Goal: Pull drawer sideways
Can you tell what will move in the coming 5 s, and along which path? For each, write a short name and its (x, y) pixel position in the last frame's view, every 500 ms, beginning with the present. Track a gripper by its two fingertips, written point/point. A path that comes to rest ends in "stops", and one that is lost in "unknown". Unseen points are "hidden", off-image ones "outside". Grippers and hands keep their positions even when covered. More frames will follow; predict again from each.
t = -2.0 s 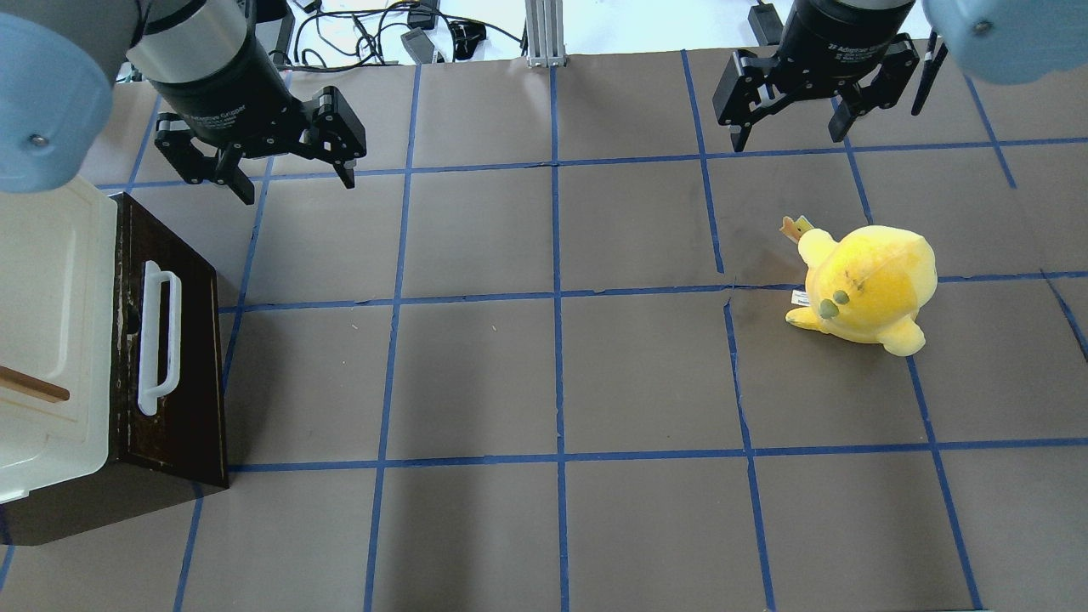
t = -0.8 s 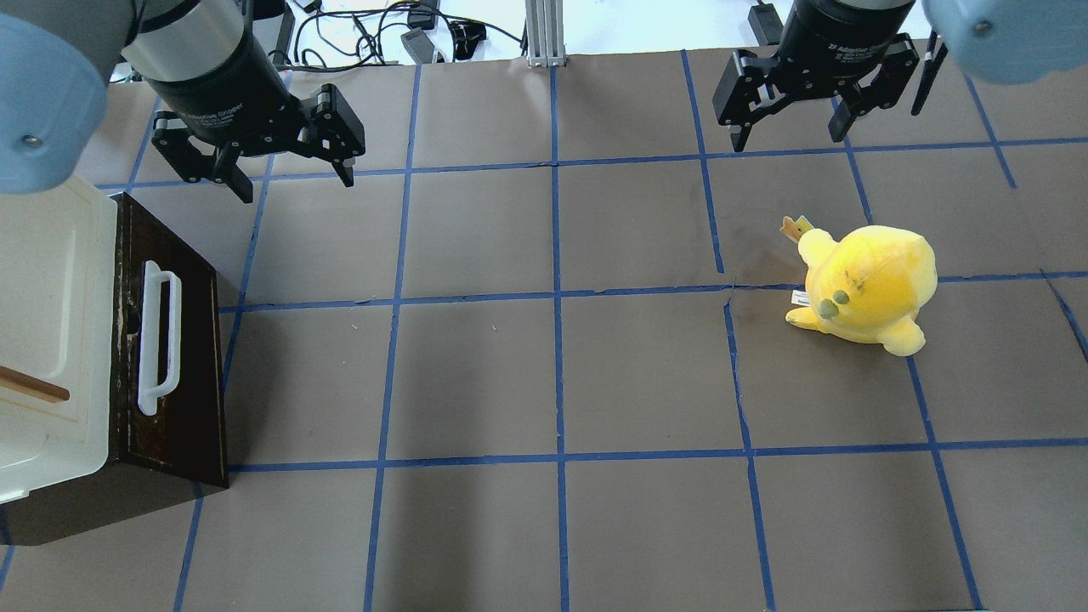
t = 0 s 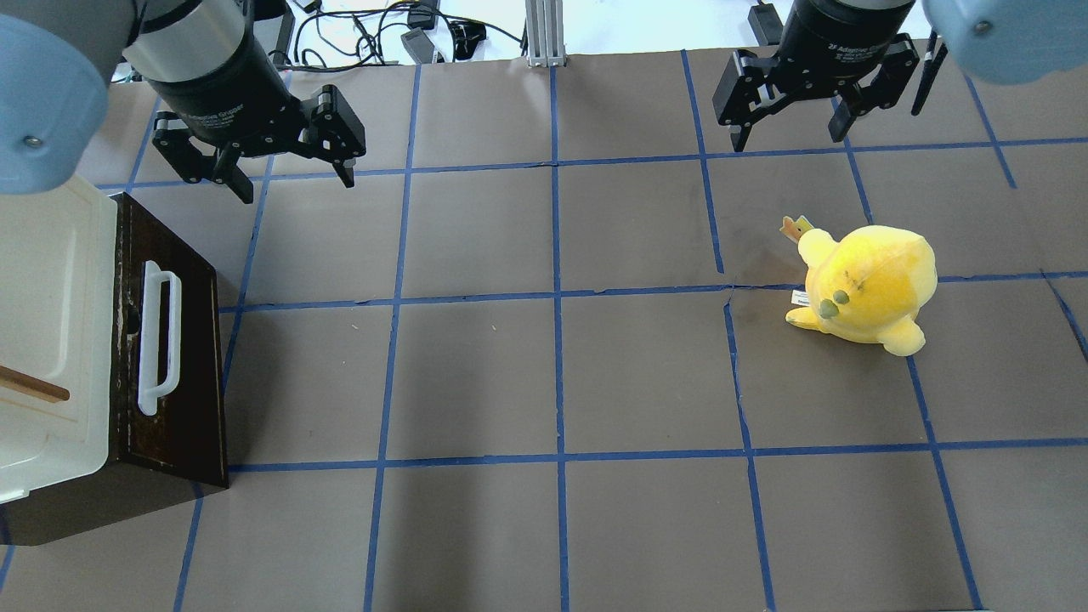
robot's left gripper: (257, 197)/(348, 181) (270, 219)/(356, 207) (254, 264)/(336, 263) (216, 280)/(291, 305) (180, 283)/(242, 323) (172, 286)/(229, 327) (157, 289)/(215, 329) (144, 291)/(200, 331) (143, 291)/(196, 331) (146, 303)/(185, 332) (146, 309)/(179, 335)

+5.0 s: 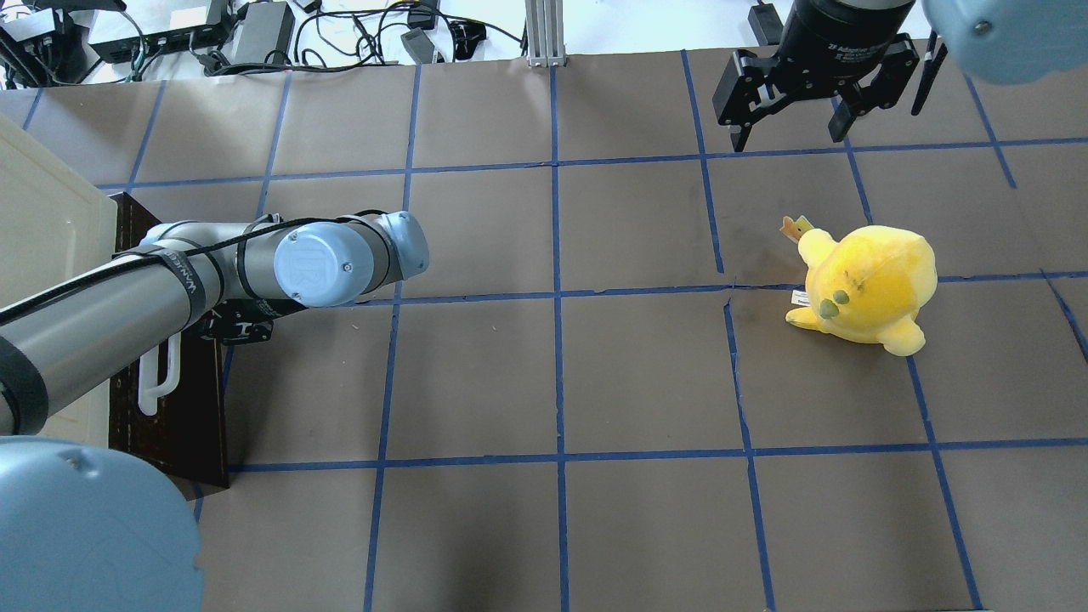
dark wooden drawer with white handle: (139, 337) (137, 335) (134, 333) (138, 335) (141, 335) (144, 335) (150, 335) (156, 335) (158, 335) stops
robot's left gripper: (146, 310)/(178, 335) (149, 316)/(171, 332) (151, 317)/(163, 327) (153, 319)/(165, 328) (161, 318)/(173, 327) (166, 317)/(178, 326) (176, 314)/(188, 323) (185, 310)/(197, 319) (189, 309)/(200, 318) (193, 312)/(205, 321) (200, 311)/(211, 320)

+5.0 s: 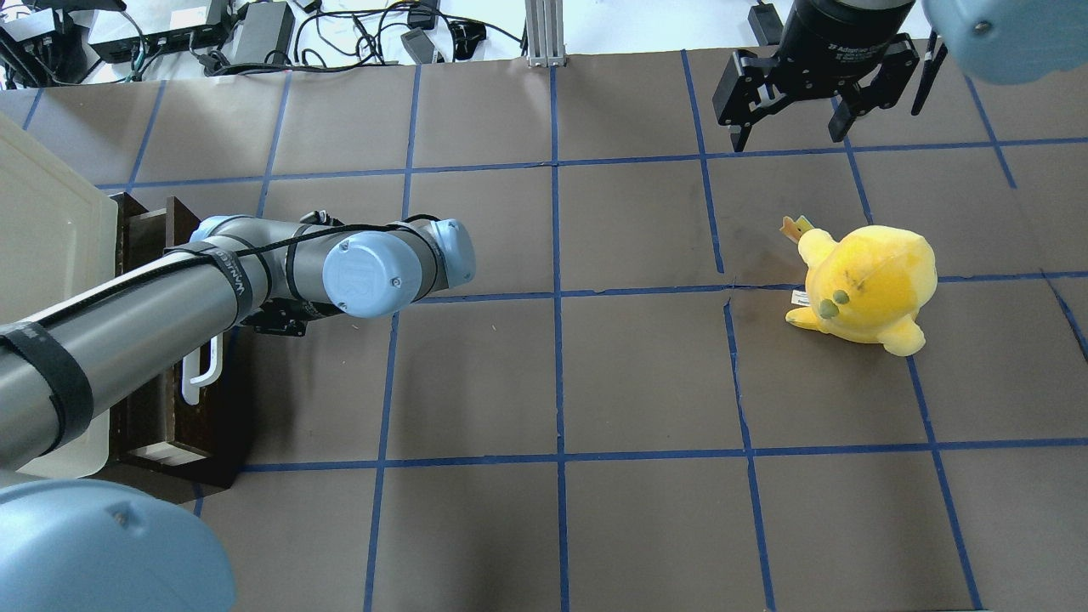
dark wooden drawer with white handle: (165, 335) (169, 333) (175, 332) (181, 331) (186, 330) stops
robot's left gripper: (200, 311)/(212, 320) (209, 308)/(220, 317) (220, 304)/(231, 313) (235, 301)/(246, 310) (241, 301)/(252, 310) (247, 300)/(258, 309) (247, 298)/(259, 308) (238, 283)/(281, 320) (227, 272)/(281, 316) (199, 255)/(276, 301) (200, 272)/(297, 306)

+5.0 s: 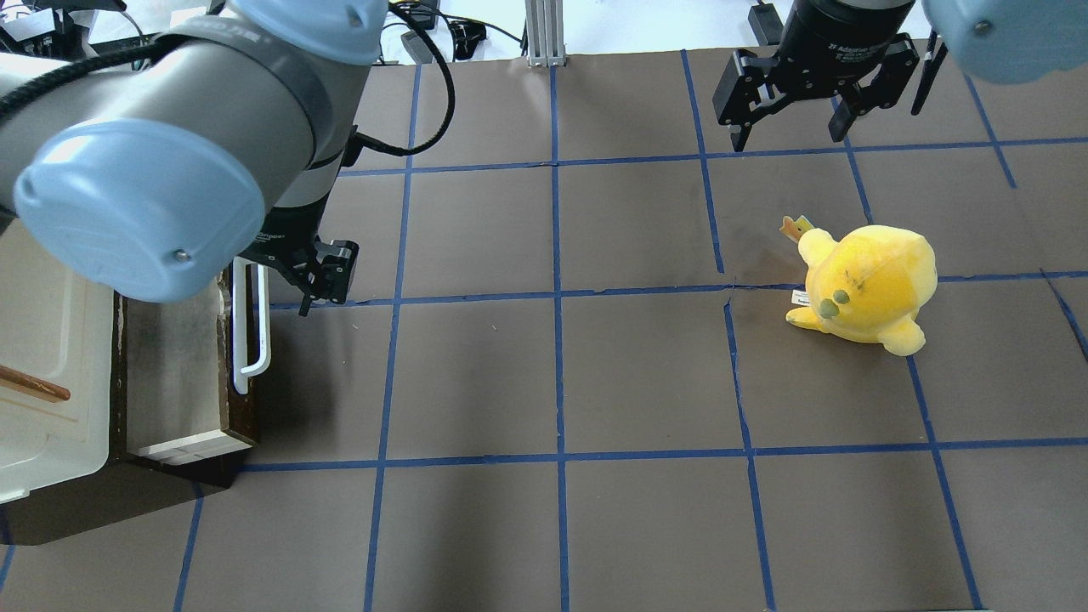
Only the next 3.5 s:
robot's left gripper: (202, 275)/(300, 307) (235, 291)/(334, 297) (240, 268)/(339, 262) (231, 263)/(331, 252) (249, 266)/(346, 252) (273, 241)/(365, 225) stops

